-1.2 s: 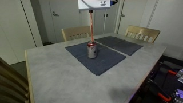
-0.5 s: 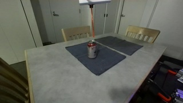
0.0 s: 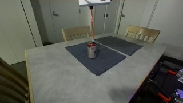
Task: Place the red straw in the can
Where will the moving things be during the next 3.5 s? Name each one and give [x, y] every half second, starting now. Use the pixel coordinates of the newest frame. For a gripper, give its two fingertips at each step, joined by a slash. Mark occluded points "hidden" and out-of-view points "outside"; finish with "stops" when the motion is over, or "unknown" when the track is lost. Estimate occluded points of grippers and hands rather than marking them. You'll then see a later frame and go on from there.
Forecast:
red straw: [92, 24] [92, 28] [92, 32] [93, 36] [96, 43] [96, 44] [95, 44] [97, 45]
red and silver soda can: [92, 50] [92, 49] [91, 49] [92, 50] [94, 51] [95, 51] [94, 52] [95, 53]
gripper: [91, 8]/[90, 8] [90, 13]/[89, 13] [90, 16]/[89, 16] [92, 21]/[91, 21] [95, 28]/[94, 28] [95, 29]/[94, 29] [96, 30]/[93, 31] [99, 30]/[89, 32]

